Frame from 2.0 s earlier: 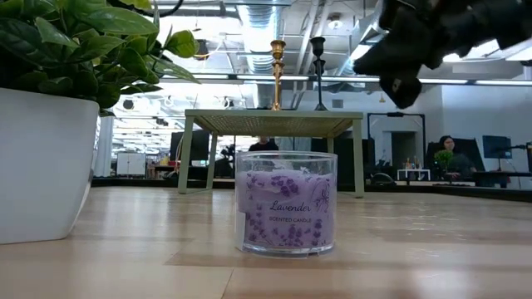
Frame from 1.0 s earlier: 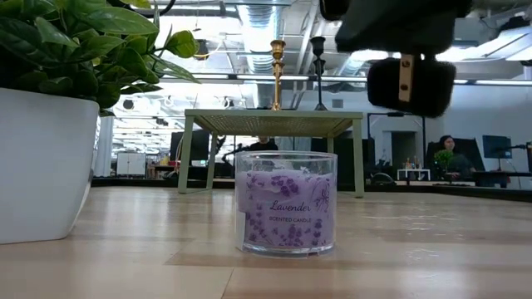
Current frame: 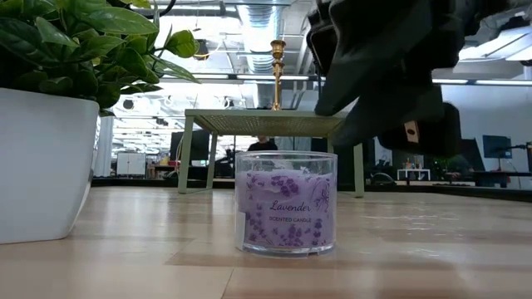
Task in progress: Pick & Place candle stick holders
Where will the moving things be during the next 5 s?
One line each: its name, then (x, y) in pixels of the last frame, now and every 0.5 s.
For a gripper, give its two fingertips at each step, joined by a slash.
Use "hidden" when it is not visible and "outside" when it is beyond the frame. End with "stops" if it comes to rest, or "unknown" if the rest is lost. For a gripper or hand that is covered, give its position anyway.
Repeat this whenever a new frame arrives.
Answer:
lavender candle in glass jar: (286, 203) (286, 203) (286, 203) (286, 203) (286, 203) (286, 203) (286, 203) (277, 204) (233, 206) (216, 207) (214, 207)
robot's right gripper: (333, 122)/(345, 148) (319, 146)/(332, 168) (318, 147)/(330, 169) (321, 147)/(332, 169) outside/(277, 43) (283, 62)/(295, 96) (311, 116)/(324, 139) (319, 141)/(331, 161) (317, 193)/(330, 212) (295, 147)/(308, 174) (285, 136)/(297, 159)

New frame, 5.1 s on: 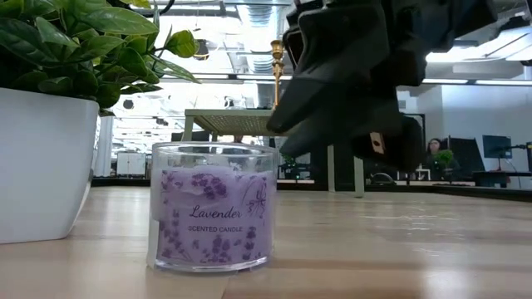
green plant in white pot: (52, 104) (52, 104) (52, 104) (52, 104) (52, 104) (56, 105) (78, 108) (127, 115) (172, 124) (187, 128) (187, 128)
robot's left gripper: (158, 53)/(158, 52) (105, 11)/(104, 11) outside outside outside outside outside (89, 70)/(89, 69) (174, 125)/(174, 125) (197, 65)/(197, 65) outside
robot's right gripper: (282, 134)/(292, 153) (264, 146)/(264, 146) (260, 143)/(260, 143) (241, 99)/(241, 99) (239, 109)/(239, 109) (247, 129)/(247, 129) (246, 132)/(246, 132) (247, 119)/(247, 119) (305, 78)/(305, 78) (315, 98)/(315, 98) (327, 119)/(327, 119)

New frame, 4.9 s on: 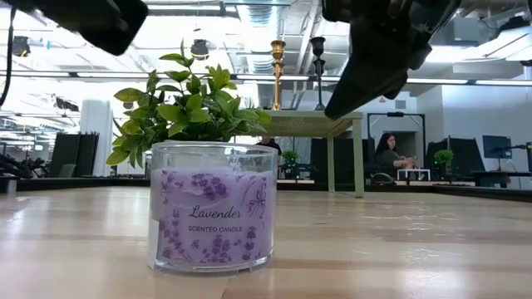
lavender candle in glass jar: (214, 207) (214, 207) (214, 207) (214, 207) (214, 207) (214, 207) (214, 207) (214, 207) (207, 207) (194, 150) (170, 39)
robot's left gripper: (119, 1)/(118, 0) (115, 64)/(114, 63) (195, 38)/(194, 36) (217, 8)/(216, 8) outside (188, 35)/(188, 35) (189, 86)/(195, 72) (184, 121)/(201, 92) (183, 147)/(196, 127) (182, 139)/(183, 138) (148, 49)/(148, 49)
robot's right gripper: (330, 117)/(330, 117) (333, 131)/(333, 131) (339, 131)/(339, 131) (369, 165)/(369, 165) (379, 93)/(379, 93) (388, 108)/(388, 108) (388, 112)/(388, 112) (391, 117)/(391, 117) stops

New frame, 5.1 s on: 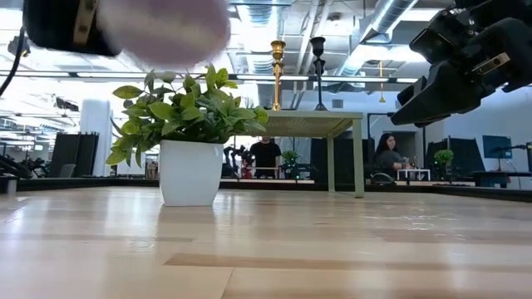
lavender candle in glass jar: (165, 17) (205, 7) (226, 47) (230, 84) (230, 96) stops
robot's left gripper: (154, 11)/(154, 11) (191, 1)/(191, 1) (219, 37)/(219, 37) (221, 88)/(221, 88) (222, 98)/(222, 98) (225, 84)/(227, 83) (228, 51)/(230, 49) outside outside outside outside
robot's right gripper: (393, 122)/(393, 122) (391, 122)/(391, 122) (385, 124)/(385, 124) (385, 123)/(385, 123) (385, 123)/(385, 123) (385, 123)/(385, 123) (385, 123)/(385, 123) (385, 113)/(385, 113) (388, 73)/(388, 73) (390, 44)/(390, 44) outside

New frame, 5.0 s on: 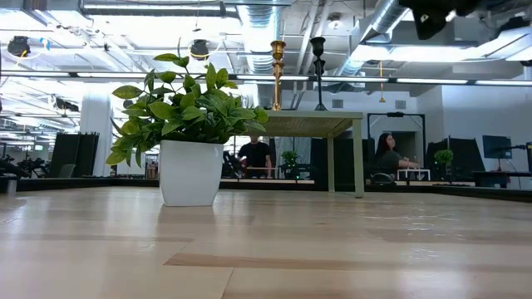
robot's left gripper: outside outside outside outside outside outside outside outside outside (82, 37)/(81, 36) (113, 74)/(113, 74)
robot's right gripper: outside outside outside (459, 7)/(459, 7) (442, 54)/(442, 54) (455, 53)/(455, 53) (451, 55)/(451, 55) stops

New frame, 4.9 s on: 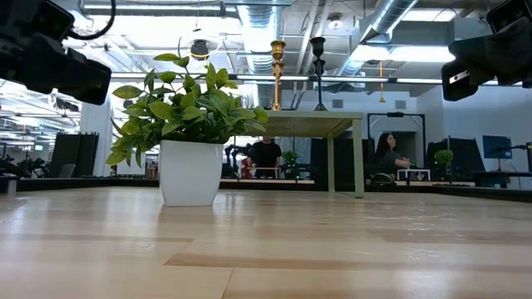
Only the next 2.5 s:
robot's left gripper: (108, 71)/(107, 71) (123, 80)/(122, 80) stops

